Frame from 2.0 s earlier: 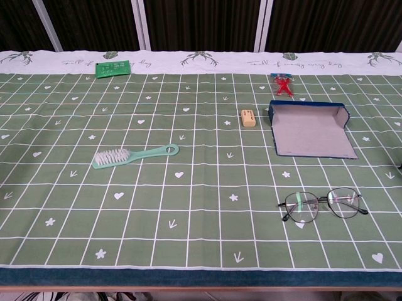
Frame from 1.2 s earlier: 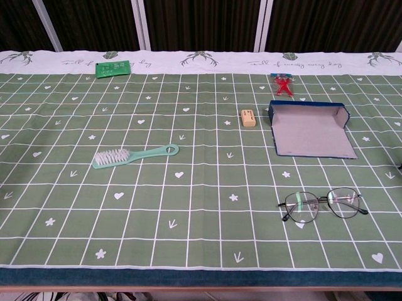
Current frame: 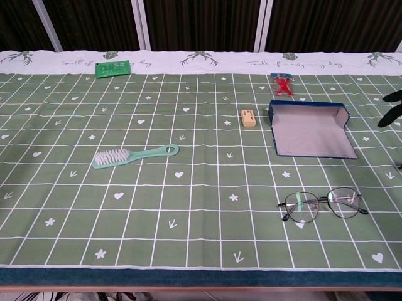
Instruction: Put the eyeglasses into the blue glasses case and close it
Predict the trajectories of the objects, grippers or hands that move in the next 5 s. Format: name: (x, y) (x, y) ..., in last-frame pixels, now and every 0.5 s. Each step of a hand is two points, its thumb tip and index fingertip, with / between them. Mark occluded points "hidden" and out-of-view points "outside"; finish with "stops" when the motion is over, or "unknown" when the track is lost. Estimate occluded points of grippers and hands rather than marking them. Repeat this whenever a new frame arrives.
black wire-frame eyeglasses: (323, 205) (323, 205) (323, 205) (323, 205) (323, 205) (323, 205) (322, 204) (321, 203) (318, 203) (315, 198) (314, 155)
five-fingered robot hand: (401, 162)/(379, 126) (357, 181)/(337, 148) (335, 194)/(318, 165) (327, 200)/(315, 176) (320, 200)/(313, 183) (318, 201)/(315, 188) (317, 198)/(316, 189) (316, 198)/(317, 192) (314, 198)/(317, 194) (311, 193)/(315, 190) (312, 151)/(316, 148)

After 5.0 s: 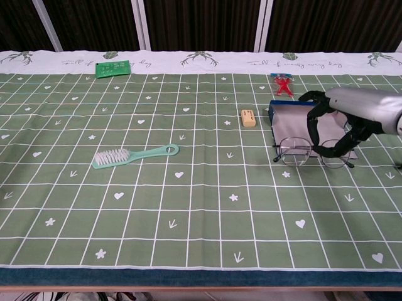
black wire-frame eyeglasses: (314, 152) (323, 120) (323, 116) (317, 118) (311, 118) (307, 118) (306, 118) (305, 117) (308, 121) stops
five-fingered robot hand: (312, 148)/(316, 145) (320, 115)/(324, 112) (320, 111)/(325, 109) (313, 114)/(318, 112) (308, 114)/(312, 112) (304, 114)/(308, 112) (302, 113)/(307, 111) (301, 112)/(305, 111) (305, 115)/(307, 113) (310, 111)/(305, 105) (327, 119)/(350, 95)

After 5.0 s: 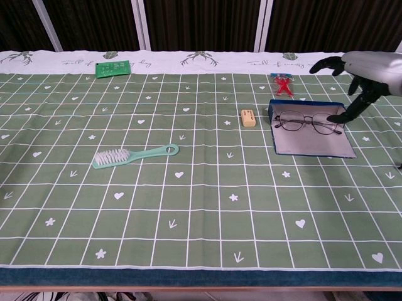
five-fingered robot hand: (327, 119)/(350, 95) (339, 134)/(356, 136) (333, 140)/(349, 145) (331, 145)/(347, 150) (329, 144)/(345, 149) (330, 145)/(345, 149) (327, 141)/(342, 145) (322, 136)/(338, 139) (324, 131)/(339, 135) (321, 138)/(332, 130) (323, 155)/(315, 119)

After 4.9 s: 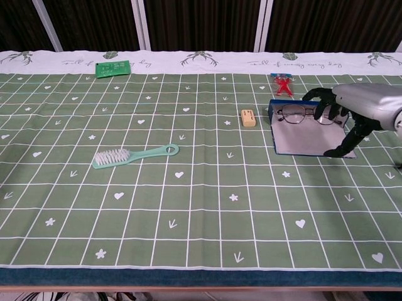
blue glasses case: (310, 129) (310, 129) (310, 129) (310, 129) (310, 129) (310, 128) (309, 120) (309, 115) stops
five-fingered robot hand: (323, 154)/(315, 119) (320, 159)/(312, 118) (313, 157)/(308, 120) (313, 155)/(300, 123) (314, 157)/(301, 126) (313, 155)/(302, 129) (311, 143)/(302, 125) (313, 129)/(303, 115) (312, 125)/(305, 113) (312, 127)/(308, 117) (312, 128)/(310, 119)

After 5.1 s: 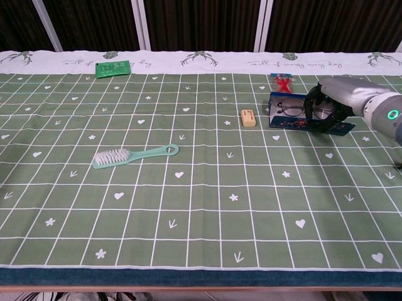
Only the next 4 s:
black wire-frame eyeglasses: (308, 109) (305, 117) (305, 119) hidden hidden hidden hidden hidden hidden
blue glasses case: (309, 114) (309, 119) (308, 121) (304, 118) (302, 114) (302, 111) (301, 113) stops
five-fingered robot hand: (312, 128)/(310, 120) (316, 130)/(311, 121) (312, 122)/(310, 115) (304, 113)/(304, 105) (301, 104)/(301, 97) (300, 100)/(300, 93) (297, 101)/(294, 94) (296, 102)/(289, 78) (324, 101)/(313, 51)

